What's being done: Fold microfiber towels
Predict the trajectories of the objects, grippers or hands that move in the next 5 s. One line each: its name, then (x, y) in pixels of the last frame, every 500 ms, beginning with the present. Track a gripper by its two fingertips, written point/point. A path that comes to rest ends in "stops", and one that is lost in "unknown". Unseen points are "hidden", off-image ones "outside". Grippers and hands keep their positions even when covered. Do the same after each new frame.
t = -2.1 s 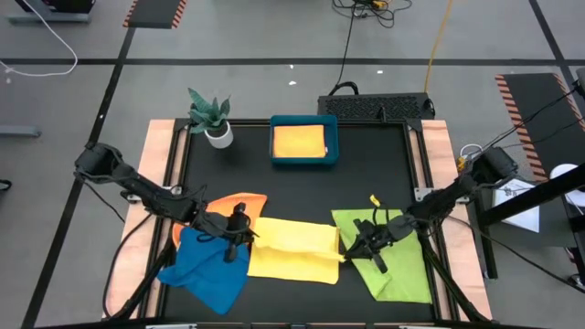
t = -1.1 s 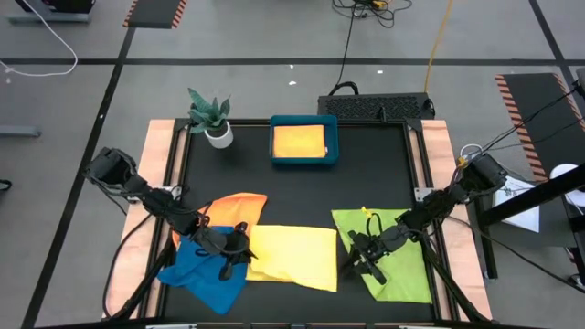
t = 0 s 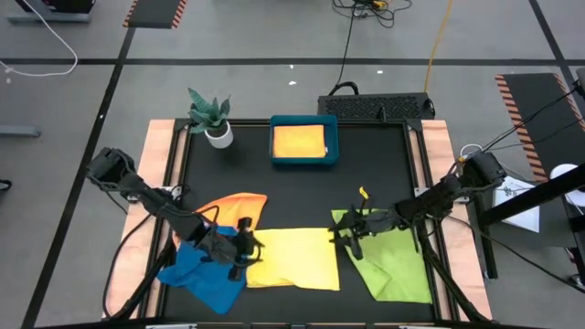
yellow microfiber towel: (292, 259) (292, 259) (292, 259) (293, 257) (294, 255) (296, 250) (296, 249) (295, 245) (295, 245) (294, 233) (293, 228)
left gripper: (265, 246)/(263, 260) (289, 233)/(287, 247) (313, 220)/(310, 233) (318, 220)/(316, 233) (324, 220)/(323, 231) (330, 218)/(330, 224) (331, 215)/(327, 225) (327, 215)/(324, 227) (323, 213)/(323, 222) (320, 211)/(320, 213) (314, 204)/(314, 206)
right gripper: (328, 229)/(329, 241) (329, 227)/(329, 238) (329, 224)/(329, 234) (328, 225)/(328, 231) (326, 226)/(326, 228) (325, 221)/(325, 223) (323, 220)/(323, 222) (317, 218)/(317, 220) (318, 218)/(318, 220) (337, 218)/(333, 235) (344, 213)/(342, 222)

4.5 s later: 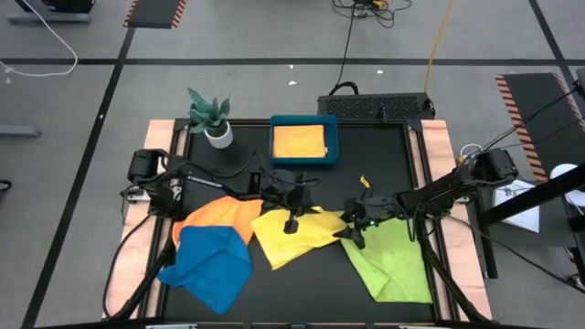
yellow microfiber towel: (294, 233) (293, 228) (293, 226) (295, 225) (299, 235) (305, 250) (311, 275) (304, 257) (300, 230) (299, 240) (296, 246)
left gripper: (320, 211)/(320, 213) (314, 204)/(314, 206) (314, 204)/(314, 206) (314, 204)/(314, 206) (297, 219)/(297, 221) (283, 240)/(283, 242) (284, 269)/(284, 271) (285, 233)/(285, 235) (286, 196)/(286, 197) (281, 218)/(281, 219) (275, 237)/(275, 239)
right gripper: (337, 218)/(333, 235) (344, 213)/(342, 222) (344, 213)/(340, 220) (341, 220)/(340, 222) (335, 235)/(335, 237) (333, 252)/(333, 254) (339, 265)/(339, 267) (329, 234)/(329, 236) (328, 201)/(328, 203) (325, 222)/(325, 224) (322, 239)/(322, 241)

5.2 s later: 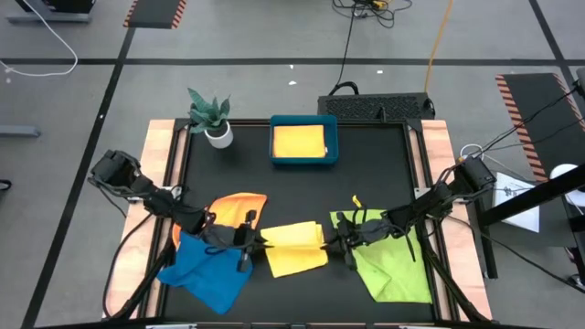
yellow microfiber towel: (295, 248) (296, 248) (297, 251) (296, 252) (296, 252) (296, 252) (296, 252) (298, 246) (301, 240) (300, 190) (301, 155)
left gripper: (273, 245)/(273, 247) (277, 258)/(277, 260) (281, 266)/(277, 273) (280, 250)/(279, 260) (279, 239)/(279, 251) (276, 237)/(275, 249) (273, 235)/(271, 247) (275, 233)/(273, 239) (276, 230)/(276, 232) (277, 179)/(277, 181) (279, 142)/(279, 143)
right gripper: (321, 246)/(321, 248) (323, 248)/(323, 249) (325, 254)/(328, 260) (319, 235)/(320, 243) (314, 223)/(314, 233) (311, 222)/(311, 234) (309, 222)/(308, 234) (312, 220)/(311, 227) (314, 218)/(314, 220) (319, 176)/(319, 177) (322, 143)/(322, 145)

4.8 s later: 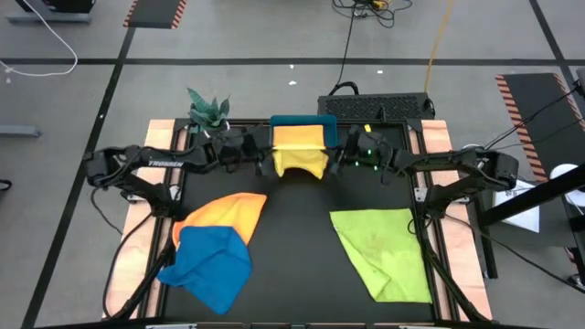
yellow microfiber towel: (300, 160) (302, 148) (300, 142) stops
left gripper: (277, 148)/(277, 150) (282, 132)/(282, 134) (282, 127)/(281, 129) (287, 136)/(285, 143) (293, 149)/(291, 161) (295, 162)/(293, 174) (295, 176)/(295, 187) (296, 189)/(296, 199) (301, 200)/(301, 209) (312, 211)/(312, 220) (318, 215)/(318, 223)
right gripper: (322, 150)/(322, 152) (323, 133)/(323, 135) (321, 130)/(321, 132) (322, 142)/(322, 147) (326, 155)/(325, 165) (326, 170)/(326, 181) (326, 185)/(326, 195) (326, 200)/(326, 210) (327, 212)/(327, 221) (328, 217)/(329, 227) (331, 220)/(333, 231)

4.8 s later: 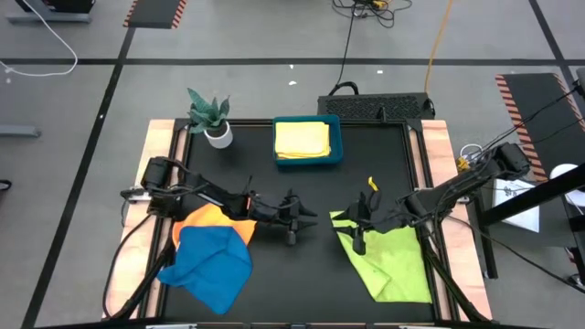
left gripper: (318, 215)/(318, 223) (319, 215)/(319, 224) (319, 216)/(319, 226) (318, 219)/(318, 228) (317, 222)/(315, 230) (317, 222)/(315, 230) (317, 224)/(315, 232) (318, 228)/(315, 237) (325, 226)/(321, 235) (332, 223)/(327, 233) (335, 222)/(332, 231)
right gripper: (331, 218)/(332, 228) (332, 224)/(335, 234) (332, 228)/(336, 238) (339, 234)/(341, 245) (353, 248)/(354, 258) (361, 261)/(363, 271) (370, 270)/(373, 279) (372, 274)/(376, 283) (374, 276)/(379, 284) (377, 278)/(381, 286) (378, 284)/(380, 289)

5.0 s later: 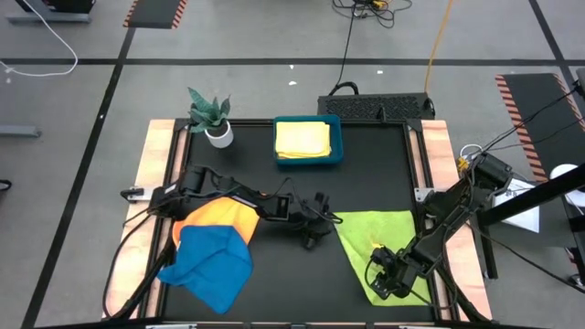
green microfiber towel: (385, 255) (384, 255) (383, 254) (382, 254) (371, 248) (364, 244) (363, 245) (359, 247) (337, 258) (316, 269) (307, 266)
left gripper: (335, 222)/(332, 231) (335, 222)/(335, 229) (334, 225)/(334, 228) (334, 225)/(334, 228) (328, 223)/(328, 225) (323, 222)/(323, 224) (321, 222)/(321, 225) (317, 224)/(317, 227) (301, 228)/(301, 230) (285, 232)/(285, 234) (281, 222)/(281, 224)
right gripper: (378, 284)/(380, 289) (378, 285)/(379, 288) (378, 285)/(379, 288) (377, 285)/(379, 288) (373, 280)/(375, 283) (370, 277)/(372, 280) (369, 277)/(370, 280) (366, 275)/(368, 278) (361, 264)/(362, 267) (356, 254)/(356, 257) (356, 243)/(356, 246)

